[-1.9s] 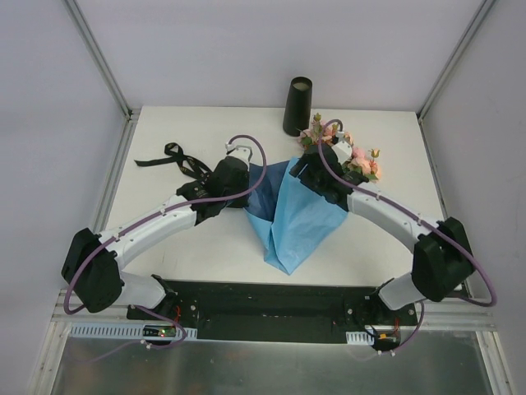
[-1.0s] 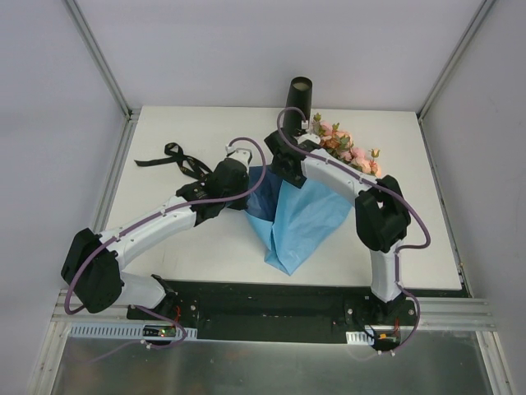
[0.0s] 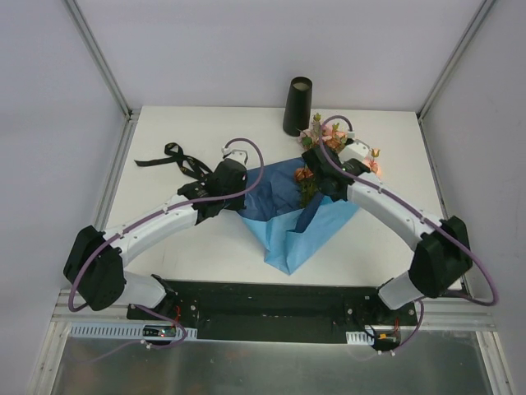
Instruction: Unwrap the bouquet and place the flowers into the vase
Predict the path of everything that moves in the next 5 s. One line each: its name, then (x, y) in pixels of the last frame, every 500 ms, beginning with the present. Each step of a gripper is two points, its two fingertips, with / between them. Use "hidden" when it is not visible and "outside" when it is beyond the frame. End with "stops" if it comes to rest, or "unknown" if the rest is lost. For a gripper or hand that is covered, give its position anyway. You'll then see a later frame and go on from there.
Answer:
blue wrapping paper: (297, 212) (303, 218) (310, 221) (319, 224) (323, 226) stops
robot's left gripper: (243, 199)/(243, 199) (240, 205)/(240, 205) (230, 207)/(240, 208) (227, 188)/(250, 191) (220, 201)/(242, 203) (229, 207)/(236, 207) (231, 209)/(231, 209) (231, 210)/(231, 210) (232, 211)/(232, 211) (233, 213)/(234, 213) (235, 213)/(235, 213)
robot's right gripper: (332, 183)/(332, 183) (384, 217)/(384, 217) (404, 209)/(411, 223) (347, 175)/(358, 184) (357, 182)/(371, 196) (375, 183)/(390, 199) (377, 191)/(390, 206) (376, 195)/(390, 209) (379, 186)/(392, 200) (373, 192)/(384, 204) (379, 198)/(381, 200)

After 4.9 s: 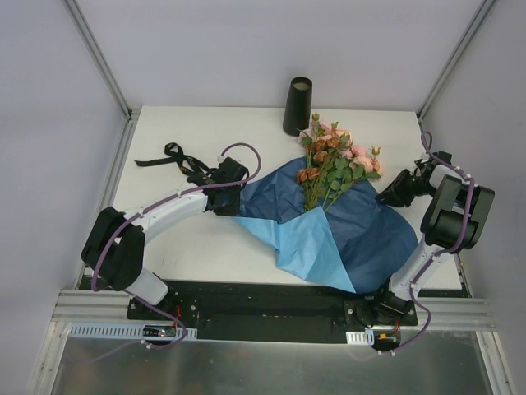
blue wrapping paper: (326, 226) (323, 225) (321, 226) (319, 227) (317, 229) (316, 230) (316, 232) (312, 242) (309, 249) stops
robot's left gripper: (235, 213)/(235, 213) (223, 208)/(227, 208) (215, 201)/(226, 201) (228, 203)/(237, 203) (227, 199)/(238, 199) (237, 204)/(247, 204) (230, 209)/(241, 210) (225, 195)/(236, 197) (219, 188)/(231, 192) (192, 184)/(222, 192) (188, 182)/(218, 189)
robot's right gripper: (378, 197)/(381, 201) (388, 198)/(390, 199) (366, 186)/(370, 190) (321, 224)/(324, 225) (309, 237)/(311, 238) (296, 252)/(298, 253) (288, 274)/(290, 274) (290, 277)/(292, 277) (297, 270)/(299, 271) (309, 225)/(314, 227) (336, 189)/(344, 197)

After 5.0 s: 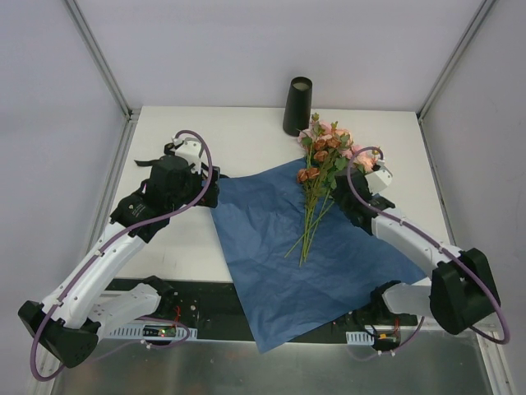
peach rose stem: (339, 194) (339, 194) (340, 194) (340, 196) (345, 181) (351, 165) (340, 153) (333, 111) (326, 60) (317, 21) (317, 11)
robot's right gripper: (337, 189)/(345, 197) (333, 191)/(339, 201) (331, 194)/(335, 201) (335, 197)/(336, 198) (335, 185)/(336, 185) (339, 174)/(341, 175) (324, 172)/(326, 172) (325, 132)/(327, 132) (319, 64)/(320, 64) (318, 20)/(319, 20) outside

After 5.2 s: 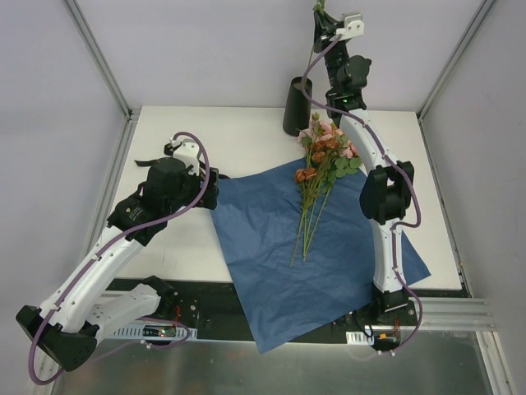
peach rose stem: (316, 10) (315, 38) (321, 54) stops
robot's right gripper: (318, 10)/(320, 10) (309, 49)/(312, 49) (308, 70)/(323, 71) (308, 130)/(319, 135) (319, 185)/(329, 192) (316, 197)/(325, 204) (316, 197)/(323, 203) (309, 200)/(315, 204) (306, 197)/(312, 201) stops

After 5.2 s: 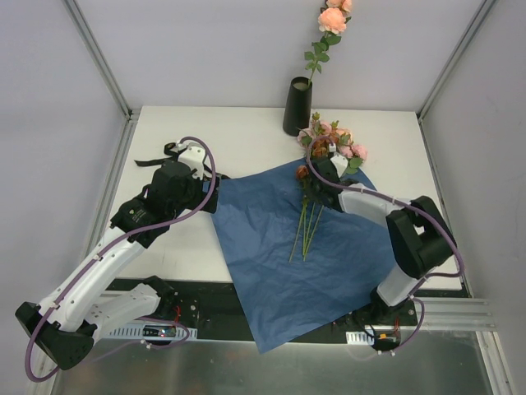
rust-brown rose stem: (311, 188) (311, 182) (313, 142) (303, 78) (298, 37) (304, 38) (304, 57) (305, 64) (295, 63) stops
robot's right gripper: (309, 192)/(310, 193) (308, 186)/(310, 186) (308, 149)/(309, 149) (299, 66)/(301, 66) (299, 16)/(301, 15) (307, 21)/(309, 21) (300, 55)/(304, 54) (302, 76)/(315, 76) (306, 116)/(317, 122) (323, 183)/(330, 191) (325, 199)/(331, 206)

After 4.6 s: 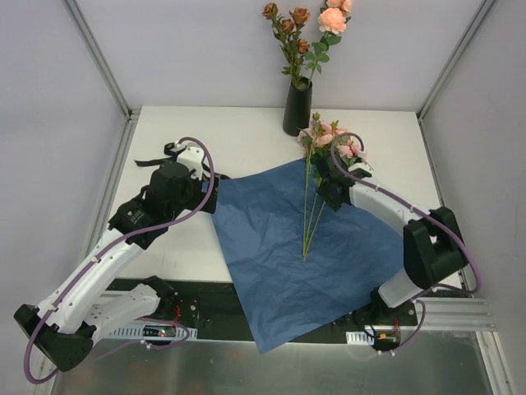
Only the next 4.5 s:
pink rose stem: (333, 191) (333, 191) (333, 190) (334, 190) (340, 181) (355, 160) (355, 120) (332, 57) (323, 22) (328, 15)
robot's right gripper: (324, 194)/(331, 201) (324, 200)/(330, 207) (324, 203)/(328, 207) (323, 200)/(328, 205) (329, 200)/(329, 201) (343, 176)/(344, 177) (341, 149)/(342, 149) (321, 84)/(322, 84) (324, 35)/(325, 34) (324, 21)/(325, 21)

